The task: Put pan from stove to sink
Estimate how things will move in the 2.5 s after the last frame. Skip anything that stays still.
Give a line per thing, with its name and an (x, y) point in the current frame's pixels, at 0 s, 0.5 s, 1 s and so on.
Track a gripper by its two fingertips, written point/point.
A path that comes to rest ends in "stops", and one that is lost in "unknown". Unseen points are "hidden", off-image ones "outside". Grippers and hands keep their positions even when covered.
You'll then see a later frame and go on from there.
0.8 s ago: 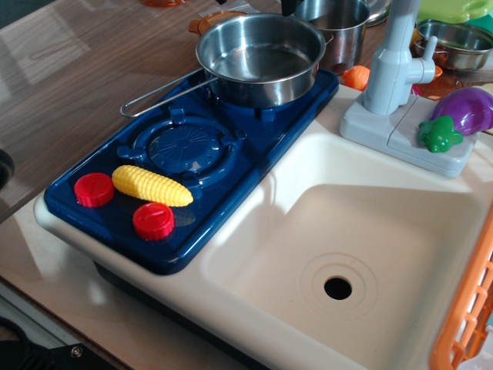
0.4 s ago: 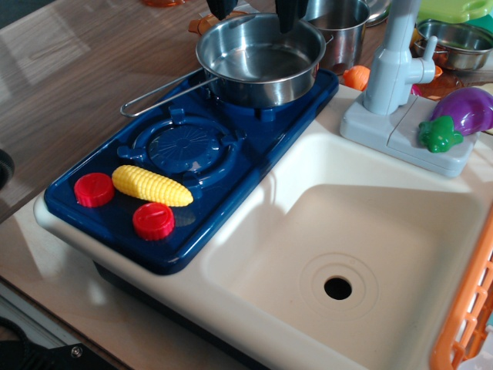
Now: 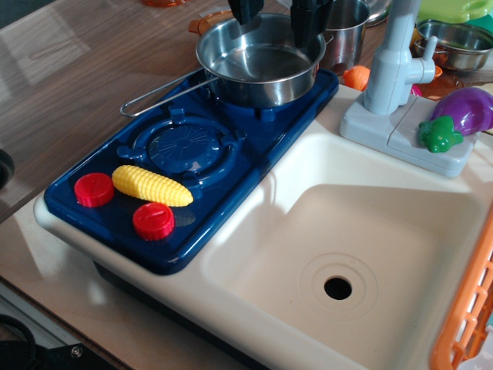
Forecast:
steel pan with wire handle: (257, 62) (253, 61) (249, 60) (262, 78) (287, 107) (307, 131)
black robot gripper: (244, 24)/(302, 48) (254, 52)/(297, 74) (263, 81)/(292, 101) (292, 107)/(314, 123) (333, 131)/(355, 141) (365, 150)/(387, 156)

